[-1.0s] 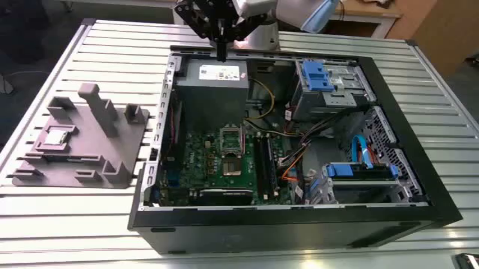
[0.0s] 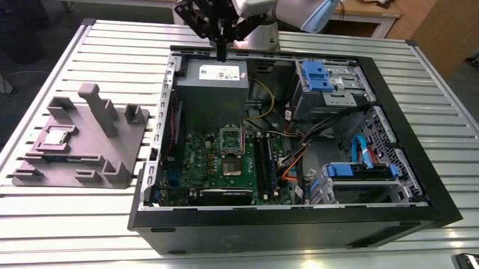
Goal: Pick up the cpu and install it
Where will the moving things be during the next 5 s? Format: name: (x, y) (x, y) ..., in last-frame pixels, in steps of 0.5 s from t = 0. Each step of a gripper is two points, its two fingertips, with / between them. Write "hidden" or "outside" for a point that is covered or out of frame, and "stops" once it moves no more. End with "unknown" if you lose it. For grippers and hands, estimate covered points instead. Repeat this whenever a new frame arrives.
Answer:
gripper: (222, 61)/(222, 61) (220, 61)/(220, 61) (216, 61)/(216, 61) (212, 61)/(212, 61) (208, 61)/(208, 61) (204, 61)/(204, 61) (203, 61)/(203, 61) (202, 61)/(202, 61) (202, 61)/(202, 61) (199, 61)/(199, 61) (195, 61)/(194, 61)

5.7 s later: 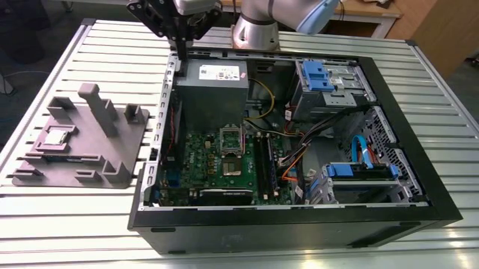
gripper: (184, 61)/(184, 61) (177, 61)/(176, 61) (169, 61)/(169, 61) (162, 61)/(162, 61) (157, 61)/(157, 61) (152, 61)/(152, 61) (148, 61)/(148, 61) (144, 61)/(143, 61) (139, 61)/(139, 61) (134, 61)/(134, 61) (130, 62)/(130, 62)

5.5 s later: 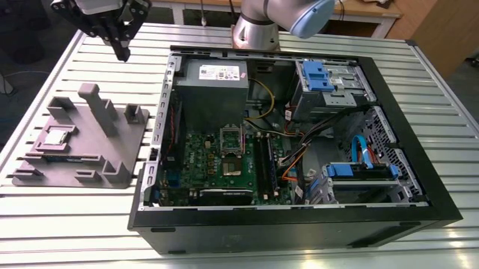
gripper: (124, 62)/(124, 62) (118, 62)/(118, 62) (111, 63)/(111, 63) (104, 63)/(103, 63) (94, 64)/(94, 64) (85, 66)/(85, 66) (77, 67)/(77, 67) (71, 70)/(71, 70) (64, 73)/(64, 73) (57, 76)/(57, 76) (52, 79)/(52, 79)

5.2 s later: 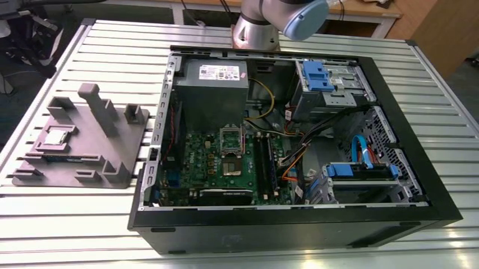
gripper: (50, 81)/(50, 81) (47, 83)/(47, 83) (44, 85)/(44, 85) (41, 88)/(41, 88) (41, 88)/(41, 88) (41, 89)/(41, 89) (41, 91)/(41, 91) (40, 95)/(40, 95) (38, 98)/(38, 98) stops

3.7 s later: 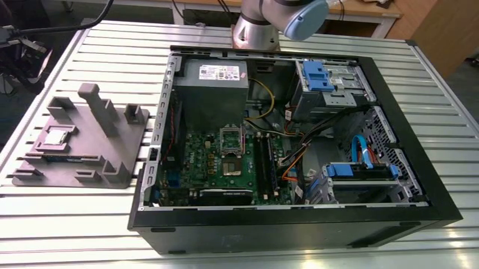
gripper: (39, 96)/(39, 96) (38, 99)/(38, 99) (39, 100)/(38, 100) (39, 102)/(39, 102) (41, 104)/(40, 104) (41, 105)/(41, 105) (41, 106)/(41, 106) (41, 109)/(41, 109) (40, 112)/(40, 112) (40, 115)/(40, 115) (41, 119)/(41, 119)

